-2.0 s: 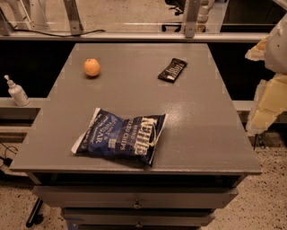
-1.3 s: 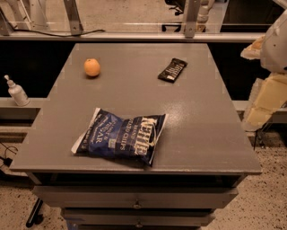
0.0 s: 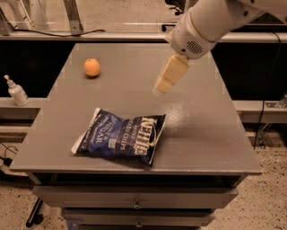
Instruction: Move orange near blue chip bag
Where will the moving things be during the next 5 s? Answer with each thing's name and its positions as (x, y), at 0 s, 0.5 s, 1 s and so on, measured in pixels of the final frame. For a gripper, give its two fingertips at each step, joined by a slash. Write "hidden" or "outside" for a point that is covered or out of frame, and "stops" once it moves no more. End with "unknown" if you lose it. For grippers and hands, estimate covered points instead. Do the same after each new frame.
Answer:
gripper: (156, 93)/(166, 38) (149, 94)/(161, 41) (138, 93)/(152, 45) (124, 91)/(141, 49) (109, 88)/(129, 50) (97, 85)/(117, 51) (86, 81)/(108, 51) (78, 78)/(100, 52) (79, 76)/(93, 58) (81, 74)/(88, 63) (80, 73)/(88, 62)

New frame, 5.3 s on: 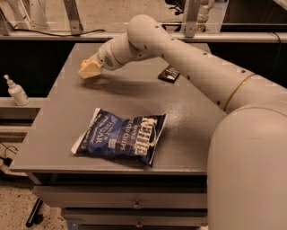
orange: (88, 67) (90, 63) (90, 57) (91, 58) (93, 60) (98, 66) (119, 67) (147, 70) (175, 79) (182, 98) (188, 118)
gripper: (80, 73)/(87, 62) (82, 69)/(89, 57) (83, 64)/(90, 50) (84, 66)/(91, 51) (85, 70)/(92, 53) (90, 76)/(97, 57) (110, 79)/(117, 58) (137, 81)/(145, 59) (164, 90)/(173, 67) (171, 108)/(178, 87) (177, 126)/(184, 107)

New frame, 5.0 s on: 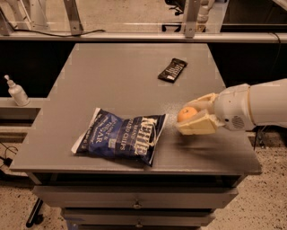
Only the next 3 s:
orange: (188, 118) (185, 125) (184, 129) (185, 126) stops
gripper: (177, 126)/(184, 107) (175, 133)/(183, 114) (174, 137)/(182, 117) (174, 136)/(183, 116) (177, 157)/(195, 105) (177, 153)/(196, 100) (183, 139)/(201, 80)

